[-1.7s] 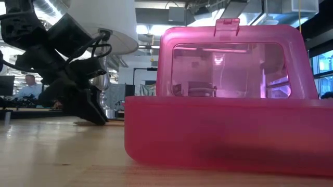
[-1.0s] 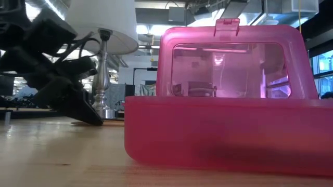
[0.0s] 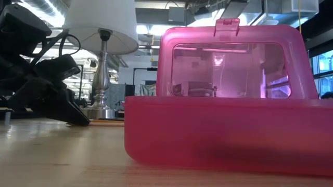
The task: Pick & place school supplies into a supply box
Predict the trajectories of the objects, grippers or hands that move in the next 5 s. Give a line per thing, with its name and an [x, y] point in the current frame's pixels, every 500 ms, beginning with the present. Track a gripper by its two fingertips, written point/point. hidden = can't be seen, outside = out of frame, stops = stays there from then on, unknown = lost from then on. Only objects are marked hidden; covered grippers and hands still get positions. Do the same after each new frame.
tan wooden pencil: [107, 124] [105, 124] [113, 99] [128, 58] [143, 17] [159, 2] [239, 57] hidden hidden hidden hidden
robot's left gripper: [84, 131]/[83, 132] [85, 130]/[85, 130] [86, 122]/[86, 122] [100, 91]/[100, 91] [129, 17]/[128, 17] [172, 3]/[172, 2] [220, 59]/[220, 59] [208, 92]/[208, 92] [201, 48]/[199, 45] outside [160, 35]/[158, 33]
robot's right gripper: outside outside outside outside outside outside outside outside outside outside outside/[282, 2]

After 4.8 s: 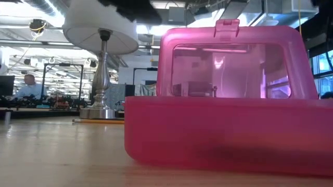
robot's left gripper: [161, 22]/[159, 19] [148, 30]/[147, 27] [139, 30]/[137, 27] [139, 30]/[137, 27] [139, 30]/[137, 27] [139, 30]/[137, 27] [139, 30]/[137, 27] [139, 30]/[137, 27] [139, 30]/[138, 27] [139, 30]/[138, 27] [132, 25]/[130, 21]
robot's right gripper: outside [269, 10]/[269, 19] [275, 60]/[283, 63] [272, 58]/[283, 62] [268, 72]/[280, 74] [273, 90]/[286, 91] [276, 111]/[290, 112] [276, 117]/[289, 120] [276, 118]/[290, 120] [275, 117]/[289, 119] [276, 114]/[290, 116]

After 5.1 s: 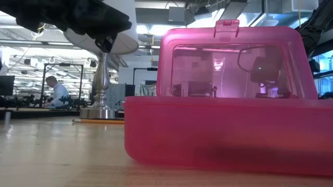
pink supply box: [233, 105] [233, 105] [233, 105] [233, 105] [233, 105] [233, 105] [233, 105] [233, 105] [229, 106] [225, 107] [227, 107]
robot's left gripper: [131, 24]/[128, 20] [129, 23]/[126, 18] [129, 23]/[126, 18] [127, 30]/[124, 25] [127, 30]/[125, 25] [127, 30]/[125, 25] [129, 32]/[128, 28] stops
robot's right gripper: [275, 116]/[289, 118] [278, 118]/[292, 120] [284, 122]/[289, 122] [283, 122]/[285, 122] [281, 120]/[283, 120] [263, 107]/[265, 107] [230, 60]/[231, 60] outside [276, 6]/[272, 10] [289, 78]/[285, 79] [296, 116]/[292, 116]

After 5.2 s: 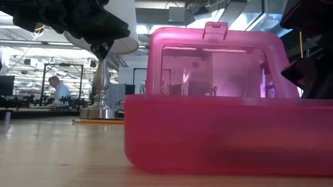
robot's left gripper: [129, 32]/[127, 28] [130, 33]/[127, 28] [130, 33]/[128, 28] [130, 36]/[127, 29] [131, 56]/[129, 50] [103, 94]/[103, 93] [98, 107]/[97, 107] [91, 118]/[90, 119] [87, 124]/[87, 124] [92, 126]/[92, 126] [92, 127]/[92, 128]
robot's right gripper: [309, 127]/[301, 126] [314, 92]/[294, 97] outside outside outside/[332, 65] outside/[331, 65] outside/[326, 64] stops

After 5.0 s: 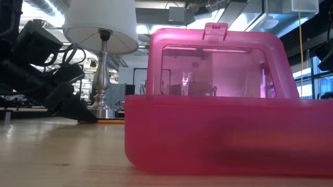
yellow pencil: [110, 122] [110, 122] [110, 122] [113, 111] [132, 66] [149, 21] hidden [260, 44] hidden hidden hidden
robot's left gripper: [92, 127]/[92, 128] [93, 127]/[93, 127] [96, 123]/[96, 123] [100, 114]/[100, 114] [115, 70]/[115, 70] [143, 11]/[143, 11] outside [213, 15]/[213, 14] [213, 85]/[213, 85] [199, 104]/[199, 104] [202, 82]/[202, 80]
robot's right gripper: outside/[326, 64] outside/[326, 64] outside/[326, 64] outside/[326, 64] outside/[326, 64] outside/[326, 64] outside/[327, 65] outside/[332, 66] stops

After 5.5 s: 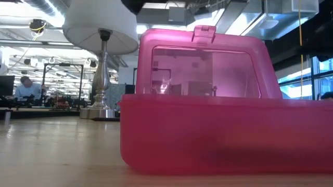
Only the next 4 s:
robot's left gripper: outside [132, 18]/[128, 13] [123, 35]/[121, 31] [123, 36]/[121, 32] [125, 38]/[123, 35] [130, 43]/[129, 40] [133, 47]/[133, 44] stops
robot's right gripper: [308, 40]/[298, 47] [263, 68]/[264, 68] [258, 80]/[265, 78] [262, 102]/[270, 100] [254, 99]/[260, 98] [248, 97]/[255, 96] [239, 96]/[245, 96] [238, 103]/[244, 102] [238, 110]/[244, 109]

